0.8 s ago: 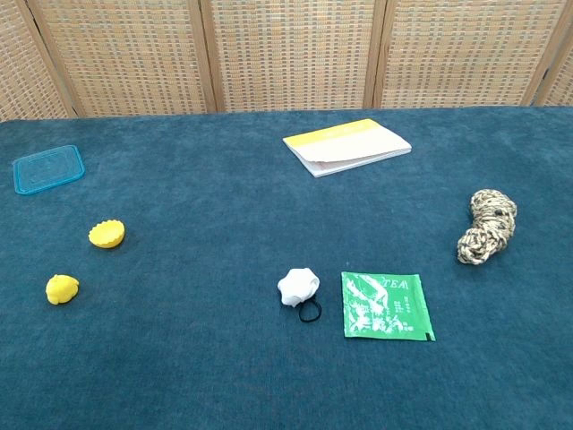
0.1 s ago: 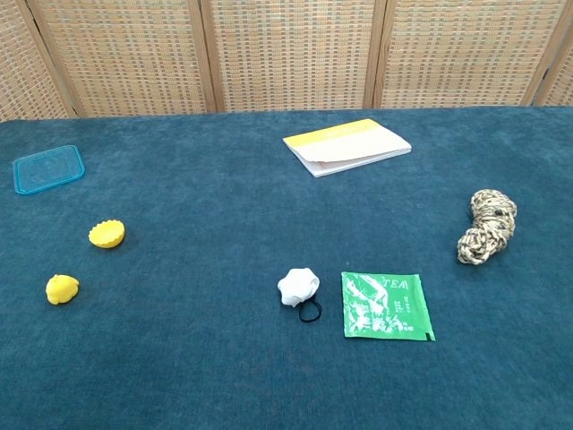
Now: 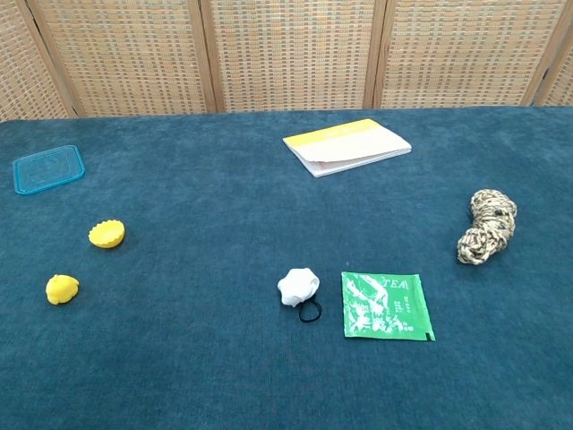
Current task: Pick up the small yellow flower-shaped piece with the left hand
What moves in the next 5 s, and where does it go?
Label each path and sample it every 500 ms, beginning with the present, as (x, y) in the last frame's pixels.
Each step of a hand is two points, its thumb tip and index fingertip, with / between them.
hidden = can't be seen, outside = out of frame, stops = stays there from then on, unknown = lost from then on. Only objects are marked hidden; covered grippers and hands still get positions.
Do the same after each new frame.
small yellow toy piece: (62, 289) (62, 289) (62, 289) (62, 289) (62, 289) (59, 292) (57, 294) (52, 259) (65, 228) (81, 223) (102, 230)
left robot hand: outside outside (0, 273)/(22, 230) (10, 291)/(50, 251) (26, 306)/(69, 268) (47, 305)/(77, 283) (47, 306)/(75, 286) (42, 271)/(70, 251) (56, 238)/(81, 221) (74, 232)/(95, 217) (94, 228)/(121, 206)

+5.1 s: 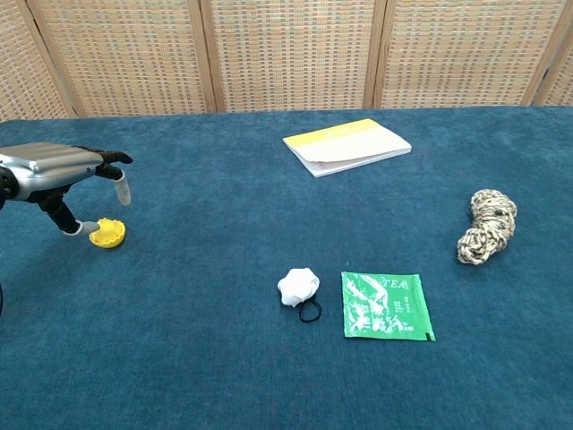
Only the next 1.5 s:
left robot hand: (98, 227)/(126, 203) (56, 201)/(93, 141) (31, 186)/(73, 104) outside

